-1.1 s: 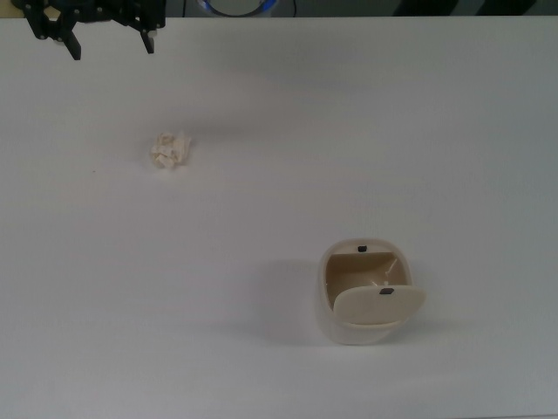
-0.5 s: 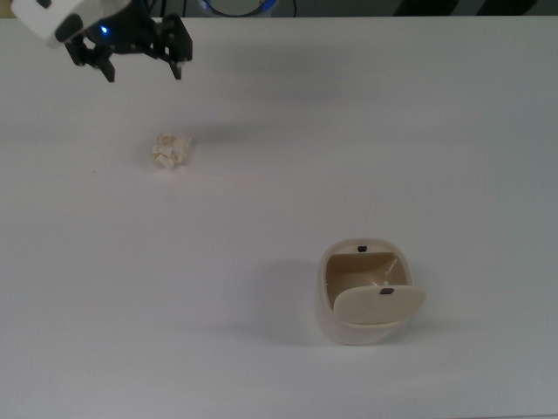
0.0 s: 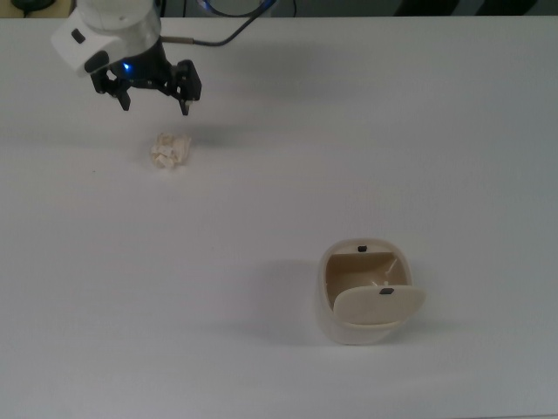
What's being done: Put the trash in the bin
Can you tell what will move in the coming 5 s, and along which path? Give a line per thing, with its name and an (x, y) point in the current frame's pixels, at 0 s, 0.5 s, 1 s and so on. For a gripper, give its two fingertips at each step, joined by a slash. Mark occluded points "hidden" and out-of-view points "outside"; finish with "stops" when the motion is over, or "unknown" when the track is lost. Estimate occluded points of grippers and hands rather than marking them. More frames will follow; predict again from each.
crumpled paper ball: (171, 150) (171, 150) (170, 150) (168, 151) (167, 153) (162, 160) (234, 168) (318, 202) (345, 244) (351, 279) (348, 284)
gripper: (129, 106)/(183, 110) (139, 129)/(188, 142) (149, 135)/(196, 150) (147, 155)/(192, 169) (154, 164)/(177, 171) (150, 173)/(159, 177) (221, 183)/(232, 186) (302, 217)/(313, 221) (332, 261)/(342, 265) (326, 261)/(364, 276) (297, 225)/(354, 250)

